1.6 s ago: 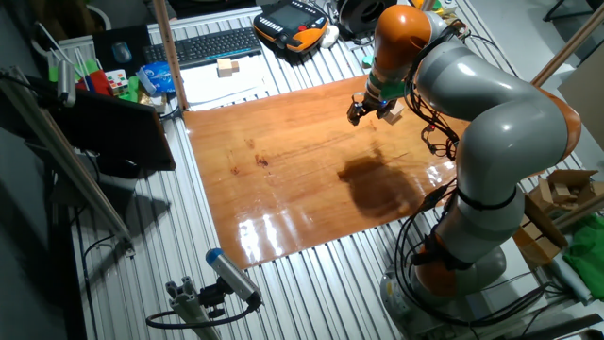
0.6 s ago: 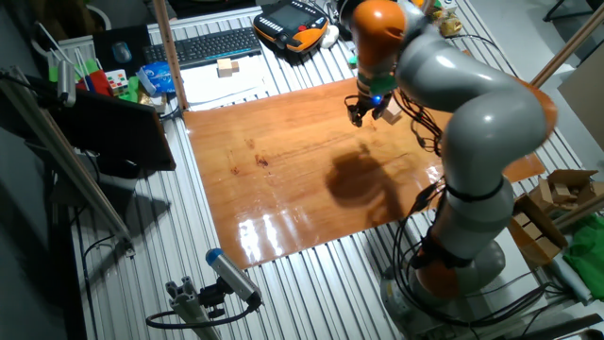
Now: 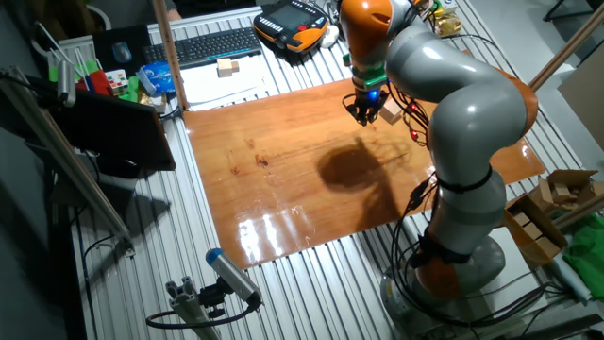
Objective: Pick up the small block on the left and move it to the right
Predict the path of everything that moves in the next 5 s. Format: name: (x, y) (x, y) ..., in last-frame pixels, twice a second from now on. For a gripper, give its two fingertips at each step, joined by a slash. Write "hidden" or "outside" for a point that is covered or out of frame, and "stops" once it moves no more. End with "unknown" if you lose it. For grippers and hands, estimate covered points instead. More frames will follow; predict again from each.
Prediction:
gripper: (363, 122)/(368, 120) (366, 121)/(366, 121) (365, 121)/(365, 121) (365, 121)/(365, 121) (364, 121)/(366, 121) (364, 117)/(378, 113) (368, 107)/(387, 100) (378, 99)/(396, 91) (388, 97)/(406, 89) (386, 101)/(404, 89) (386, 103)/(405, 91)

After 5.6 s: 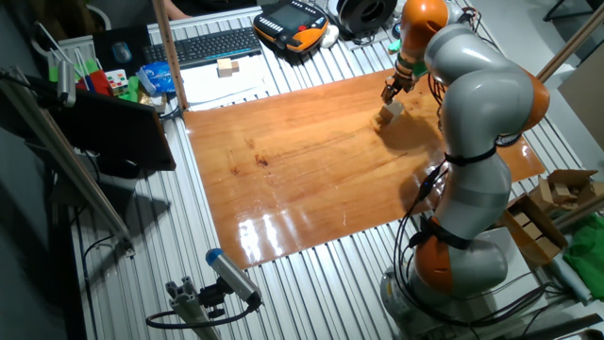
gripper: (385, 101)/(404, 90) (385, 101)/(404, 90) (386, 101)/(404, 90) (386, 103)/(402, 92) (383, 105)/(400, 94) (381, 106)/(398, 95) (381, 108)/(397, 97) (382, 110)/(398, 98) (383, 111)/(398, 100) (384, 112)/(396, 102) (380, 108)/(393, 99)

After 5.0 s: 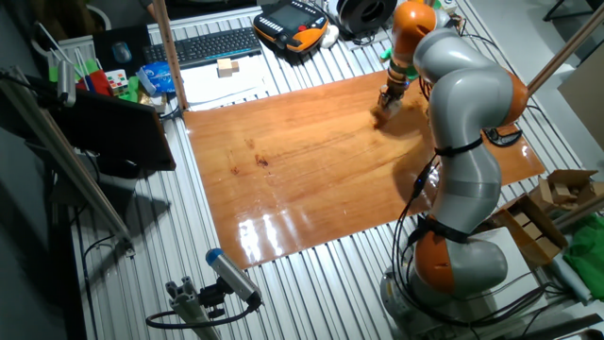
small wooden block: (389, 109) (382, 110) (377, 115) (374, 114) (366, 111) (358, 107) (348, 111) (337, 117) (325, 125) (314, 132) (309, 137)
gripper: (380, 108)/(393, 99) (372, 111)/(387, 104) (368, 113)/(384, 108) (368, 114)/(384, 107) (367, 113)/(383, 107) (350, 103)/(367, 98) (338, 109)/(356, 106) (327, 113)/(345, 111) (314, 121)/(332, 120) (301, 128)/(319, 126) (298, 133)/(316, 132)

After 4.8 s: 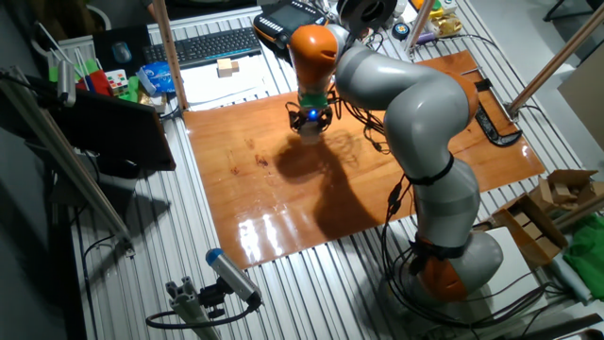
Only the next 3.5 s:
small wooden block: (310, 135) (308, 139) (306, 143) stops
gripper: (300, 131)/(318, 130) (297, 136)/(315, 135) (296, 141)/(314, 141) (294, 140)/(316, 141) (297, 131)/(321, 131) (313, 122)/(331, 119) (333, 111)/(338, 110) (350, 107)/(350, 107)

